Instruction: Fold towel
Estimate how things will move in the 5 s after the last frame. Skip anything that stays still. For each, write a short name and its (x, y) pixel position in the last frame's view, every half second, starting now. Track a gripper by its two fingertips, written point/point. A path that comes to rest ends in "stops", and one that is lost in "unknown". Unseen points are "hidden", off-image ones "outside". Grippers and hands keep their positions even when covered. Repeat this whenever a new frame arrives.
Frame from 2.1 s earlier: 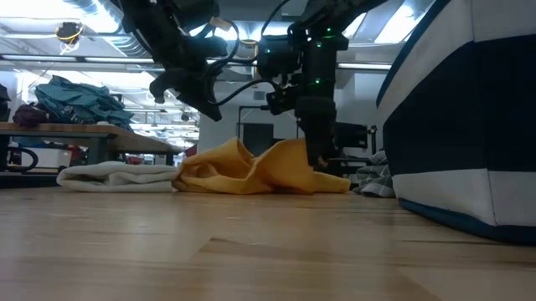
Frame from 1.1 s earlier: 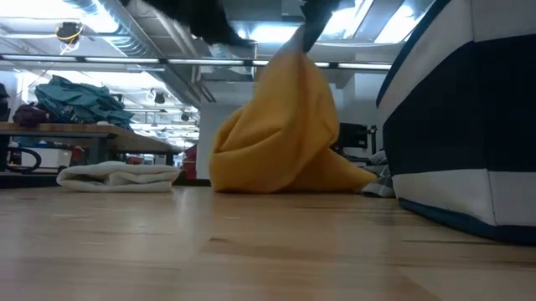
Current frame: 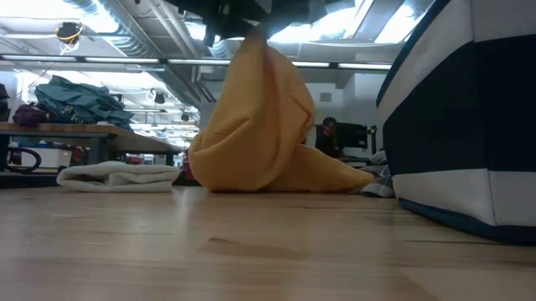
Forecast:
yellow towel: (264, 130) (262, 129) (244, 126) (222, 124) (209, 124) (222, 135) (225, 138) (229, 138) (242, 140) (251, 135) (257, 128)
robot's left gripper: (259, 35)/(267, 23) (262, 36)/(262, 36) outside outside outside (222, 11)/(222, 11) (229, 30)/(229, 30) (233, 21)/(233, 21) (233, 29)/(233, 28) (217, 68)/(215, 67) (202, 134)/(198, 137)
robot's right gripper: (264, 36)/(264, 36) (271, 41)/(271, 41) (302, 52)/(303, 50) (301, 53)/(302, 51) (304, 54)/(304, 55) (272, 30)/(273, 38) (242, 8)/(246, 19) (234, 15)/(237, 23) (257, 30)/(258, 31) (304, 31)/(304, 32) (313, 9)/(313, 10)

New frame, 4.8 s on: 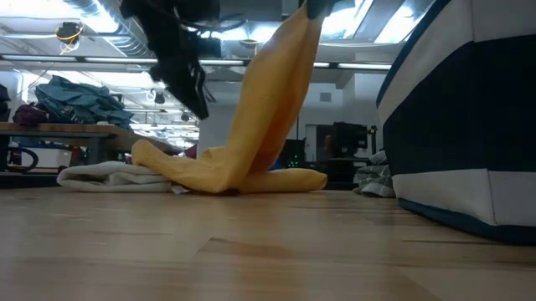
yellow towel: (255, 130) (259, 126) (261, 124) (261, 124) (258, 124) (256, 125) (259, 126) (265, 127) stops
robot's left gripper: (204, 116)/(200, 118) (211, 143)/(209, 148) (197, 156)/(193, 159) (196, 159)/(191, 160) (177, 178)/(172, 178) (169, 178)/(169, 178) (182, 176)/(182, 176) (190, 174)/(189, 174) (188, 188)/(187, 191) (197, 170)/(192, 173) (201, 168)/(194, 170)
robot's right gripper: (308, 19)/(308, 20) outside outside/(318, 1) outside/(318, 1) (318, 1)/(317, 2) (310, 17)/(310, 18) (310, 16)/(310, 18) (311, 16)/(310, 17) stops

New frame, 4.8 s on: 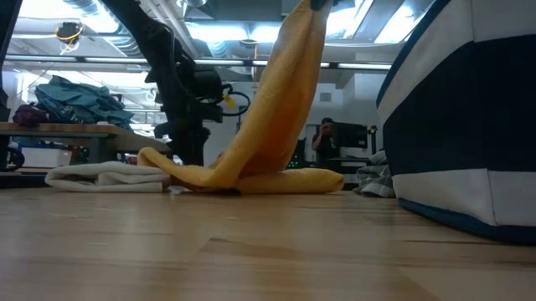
yellow towel: (268, 127) (267, 126) (267, 126) (266, 126) (264, 130) (263, 134) (262, 137) (260, 139) (257, 138) (243, 102) (240, 76)
robot's left gripper: (199, 168)/(194, 169) (202, 167)/(196, 169) (204, 167)/(197, 168) (205, 173)/(197, 174) (194, 181)/(185, 180) (187, 181)/(187, 181) (198, 146)/(198, 146) (203, 87)/(203, 87) (218, 49)/(218, 49) (209, 18)/(209, 18) outside
robot's right gripper: (312, 12)/(312, 13) (312, 12)/(312, 13) outside outside outside (308, 18)/(308, 19) (302, 51)/(302, 52) (316, 82)/(317, 82) (303, 76)/(303, 77) (300, 21)/(301, 21) outside

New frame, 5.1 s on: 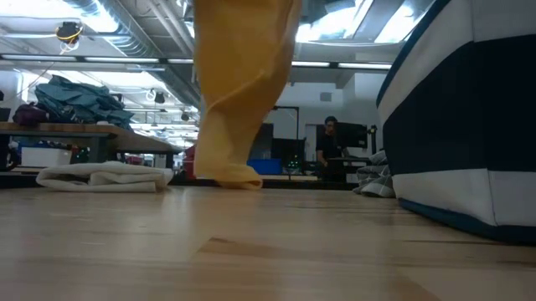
yellow towel: (240, 71) (242, 73) (245, 75) (246, 78) (245, 82) (245, 86) (239, 86) (225, 84) (208, 84) (192, 80) (185, 79)

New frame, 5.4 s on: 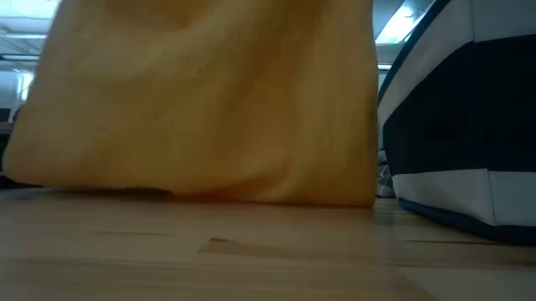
yellow towel: (205, 94) (214, 109) (218, 115) (228, 129) (237, 137) (246, 142) (251, 148) (248, 153) (243, 156) (239, 162) (239, 172)
robot's left gripper: outside outside (137, 8)/(137, 8) (136, 41)/(136, 41) (166, 55)/(166, 55) (181, 71)/(181, 71) (179, 84)/(179, 84) (163, 107)/(163, 107) (139, 114)/(139, 114) (129, 116)/(129, 116) (124, 116)/(123, 116)
robot's right gripper: outside outside (316, 31)/(317, 31) (331, 75)/(331, 75) (337, 89)/(337, 89) (332, 90)/(332, 90) (326, 93)/(327, 92) (333, 111)/(333, 111) (327, 105)/(327, 106) (342, 133)/(342, 133) (341, 137)/(340, 138)

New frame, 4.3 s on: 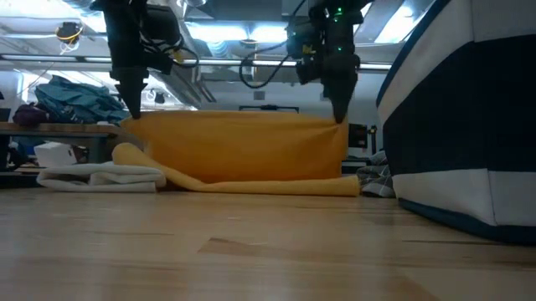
yellow towel: (240, 158) (239, 168) (239, 178) (239, 180) (239, 180) (239, 180) (239, 180) (238, 181) (247, 186) (189, 188) (132, 190)
folded white towel: (103, 177) (103, 177) (103, 177) (103, 177) (103, 177) (103, 177) (103, 177) (100, 178) (80, 178) hidden hidden
robot's left gripper: (134, 115)/(134, 115) (129, 116)/(129, 116) (139, 115)/(141, 113) (207, 104)/(208, 100) (238, 94)/(238, 90) (273, 118)/(274, 115) (307, 155)/(307, 155) (288, 200)/(288, 200) (243, 211)/(243, 210) (117, 213)/(117, 213) (9, 222)/(8, 221)
robot's right gripper: (337, 123)/(337, 123) (340, 138)/(340, 138) (336, 137)/(335, 139) (330, 137)/(330, 139) (338, 76)/(335, 86) (313, 40)/(311, 50) (294, 36)/(295, 45) (294, 36)/(295, 46) (319, 54)/(321, 65) (327, 57)/(327, 67) (327, 83)/(318, 91)

